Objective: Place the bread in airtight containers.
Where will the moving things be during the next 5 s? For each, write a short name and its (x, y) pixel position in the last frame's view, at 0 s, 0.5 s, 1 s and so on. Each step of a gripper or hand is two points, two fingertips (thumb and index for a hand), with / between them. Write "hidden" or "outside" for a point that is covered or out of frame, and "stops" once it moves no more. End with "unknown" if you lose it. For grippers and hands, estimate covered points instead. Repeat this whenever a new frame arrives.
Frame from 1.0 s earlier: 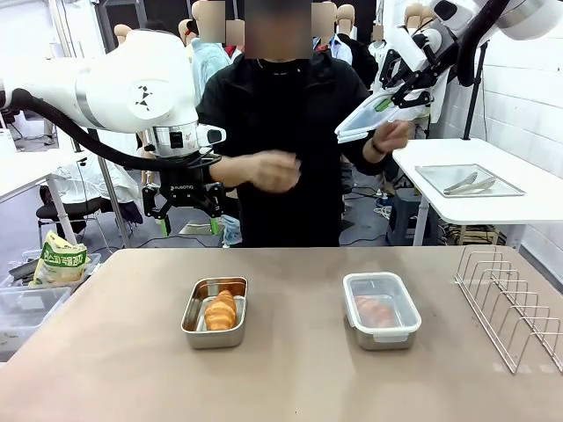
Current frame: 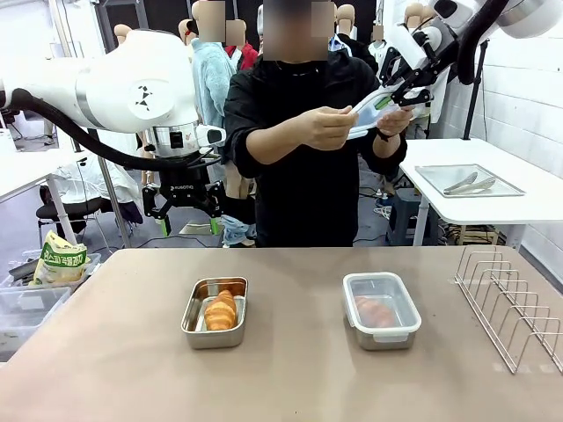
clear plastic lid with white rim: (376, 113) (376, 113) (375, 114) (373, 116) (372, 115) (371, 115) (371, 115) (326, 168) (270, 234) (214, 301) (214, 302)
hand on the left: (351, 107)/(358, 115) (351, 107)/(358, 115) (350, 109)/(357, 117) (345, 112)/(352, 121) (343, 113)/(350, 121) (341, 113)/(349, 121) (341, 113)/(348, 121) (299, 166)/(298, 177) (245, 233)/(235, 246) (192, 299)/(172, 316) (191, 302)/(176, 312)
hand on the right: (411, 107)/(390, 115) (410, 107)/(389, 115) (408, 109)/(386, 117) (403, 112)/(381, 120) (401, 111)/(380, 120) (400, 111)/(378, 120) (399, 111)/(378, 120) (355, 160)/(344, 171) (300, 222)/(300, 236) (245, 283)/(257, 301) (243, 287)/(252, 306)
robot's right gripper: (374, 107)/(376, 109) (374, 107)/(376, 109) (372, 104)/(378, 112) (369, 91)/(388, 116) (368, 88)/(392, 120) stops

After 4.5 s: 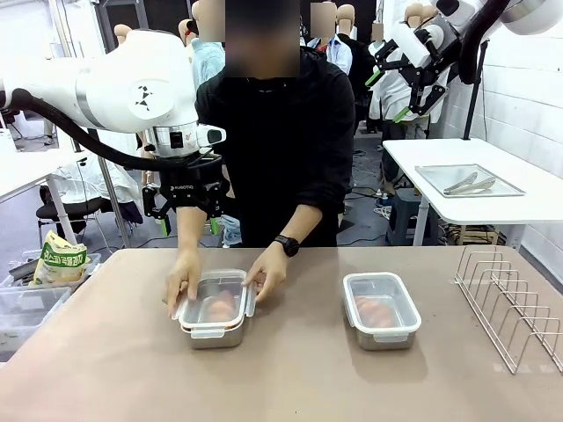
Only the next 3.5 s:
hand on the left: (192, 299)/(172, 316) (191, 302)/(176, 312) (191, 304)/(180, 309) (215, 290)/(200, 297) (215, 244)/(190, 244) (251, 247)/(244, 252) (247, 248)/(241, 255) (244, 249)/(238, 257)
hand on the right: (245, 283)/(257, 301) (243, 287)/(252, 306) (240, 291)/(248, 311) (205, 323)/(201, 343) (294, 245)/(293, 258) (364, 245)/(369, 252) (354, 247)/(359, 255) (344, 249)/(349, 257)

